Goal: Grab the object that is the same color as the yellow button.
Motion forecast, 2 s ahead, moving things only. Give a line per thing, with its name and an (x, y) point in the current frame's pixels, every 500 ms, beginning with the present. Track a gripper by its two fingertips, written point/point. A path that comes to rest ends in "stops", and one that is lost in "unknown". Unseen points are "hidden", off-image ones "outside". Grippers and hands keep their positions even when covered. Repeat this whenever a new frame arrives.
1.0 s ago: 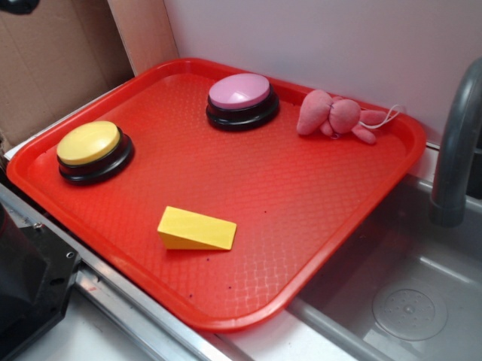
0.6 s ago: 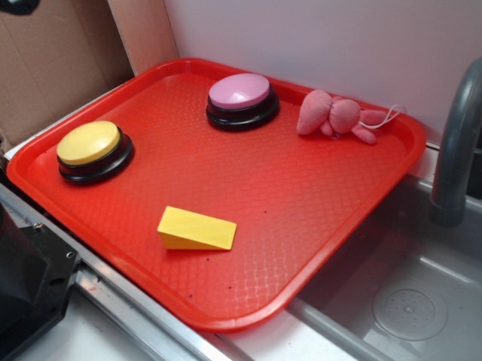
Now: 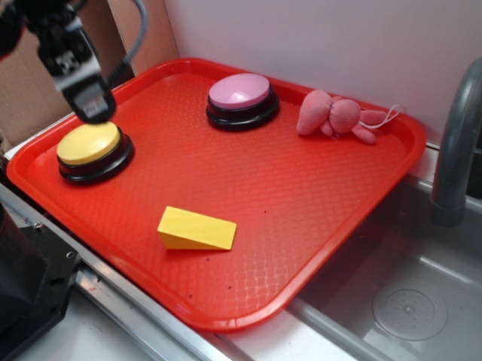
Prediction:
yellow wedge block: (196, 229) (196, 229) (196, 229) (194, 226) (185, 211)
robot's right gripper: (88, 71)/(102, 108) (161, 145)/(155, 185) (192, 201)/(180, 251) (191, 217)/(183, 256) (177, 196)/(176, 232)

